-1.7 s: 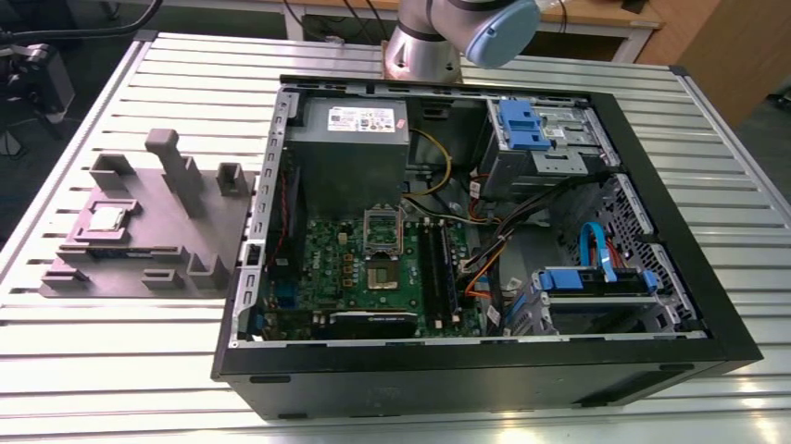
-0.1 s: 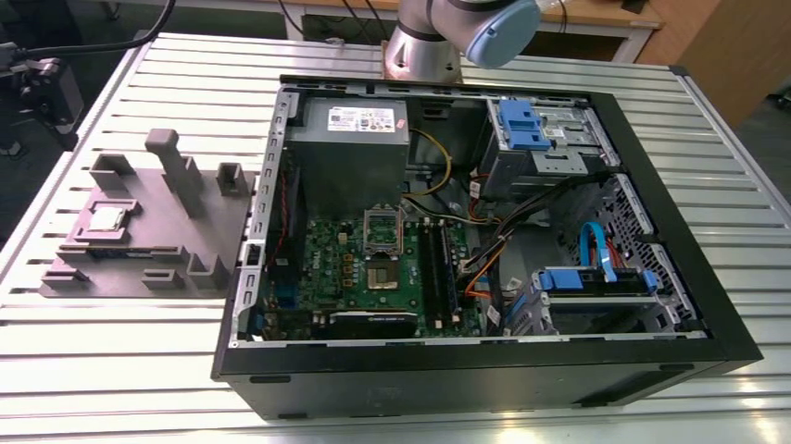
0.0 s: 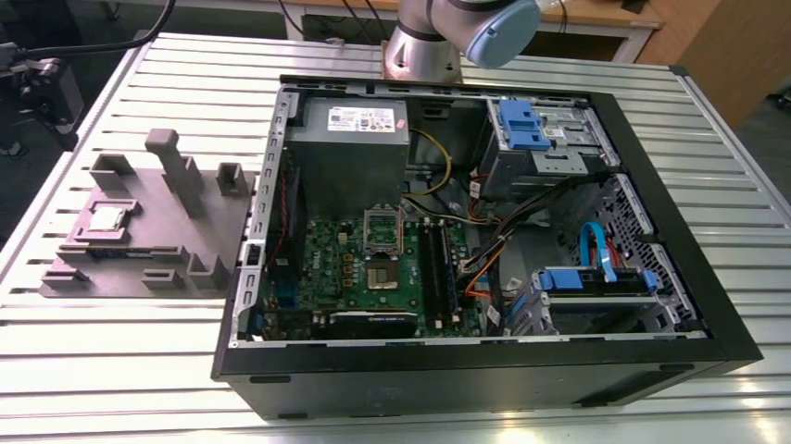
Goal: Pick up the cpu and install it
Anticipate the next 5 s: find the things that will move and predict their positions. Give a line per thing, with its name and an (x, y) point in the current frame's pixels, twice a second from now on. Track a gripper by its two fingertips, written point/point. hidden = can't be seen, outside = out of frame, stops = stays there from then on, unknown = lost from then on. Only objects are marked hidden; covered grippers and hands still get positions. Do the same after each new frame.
gripper: (73, 156)/(17, 155) (74, 156)/(18, 156) (75, 157)/(20, 157) (79, 161)/(24, 161) (83, 168)/(29, 167) (85, 173)/(32, 173) (89, 178)/(36, 178) (90, 179)/(37, 179) stops

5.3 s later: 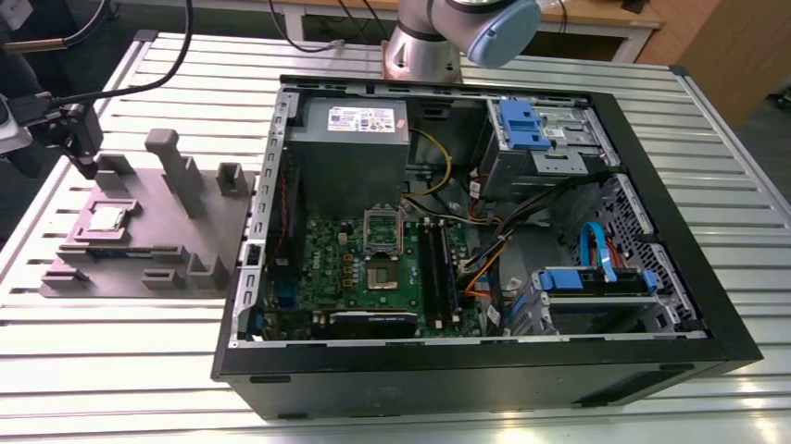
gripper: (94, 183)/(42, 183) (94, 183)/(42, 184) (94, 184)/(43, 184) (99, 189)/(48, 189) (101, 194)/(50, 194) (101, 198)/(50, 198) stops

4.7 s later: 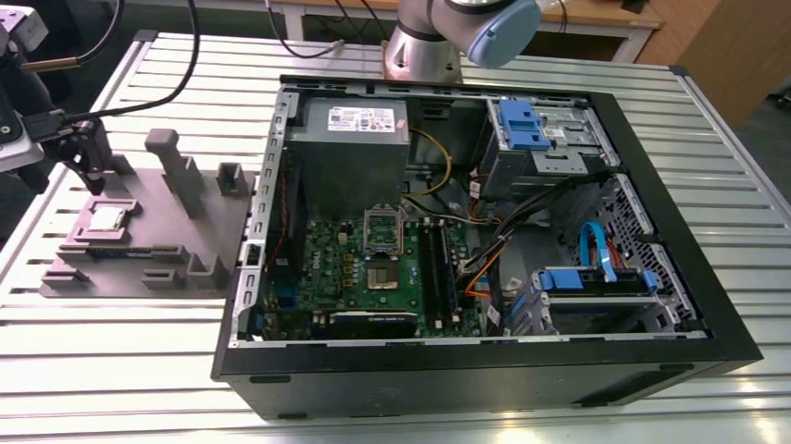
gripper: (101, 199)/(50, 200) (107, 204)/(57, 204) (114, 207)/(65, 208) (119, 208)/(70, 209) (122, 206)/(74, 207) (124, 211)/(77, 212) (126, 216)/(80, 217) (128, 220)/(82, 221) (130, 224)/(85, 225) stops

